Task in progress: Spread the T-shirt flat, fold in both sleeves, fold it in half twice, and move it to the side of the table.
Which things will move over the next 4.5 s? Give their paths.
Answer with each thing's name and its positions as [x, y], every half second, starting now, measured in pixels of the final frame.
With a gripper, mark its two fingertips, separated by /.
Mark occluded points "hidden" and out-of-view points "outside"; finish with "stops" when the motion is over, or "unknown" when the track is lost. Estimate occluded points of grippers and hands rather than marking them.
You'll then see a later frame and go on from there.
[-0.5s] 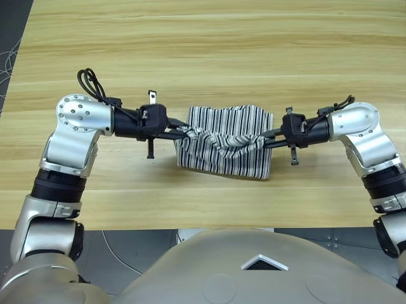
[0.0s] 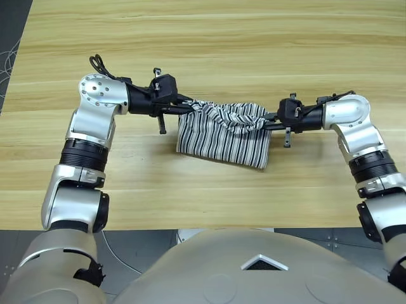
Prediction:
black and white striped T-shirt: [224, 133] [227, 127] [230, 121] [233, 115] [267, 109] [301, 102] [336, 96] [359, 101] [378, 105] [378, 105]
left gripper: [193, 100]/[194, 110] [187, 89]/[190, 99] [180, 77]/[185, 87] [174, 66]/[181, 76] [144, 56]/[153, 62] [114, 47]/[126, 48] [84, 37]/[98, 34] [81, 29]/[98, 28] [86, 24]/[105, 25] [122, 31]/[139, 34]
right gripper: [262, 117]/[263, 127] [263, 103]/[261, 113] [265, 89]/[259, 99] [266, 75]/[258, 85] [288, 78]/[279, 85] [311, 80]/[301, 86] [334, 82]/[322, 86] [319, 50]/[305, 56] [305, 29]/[288, 35] [292, 48]/[278, 56]

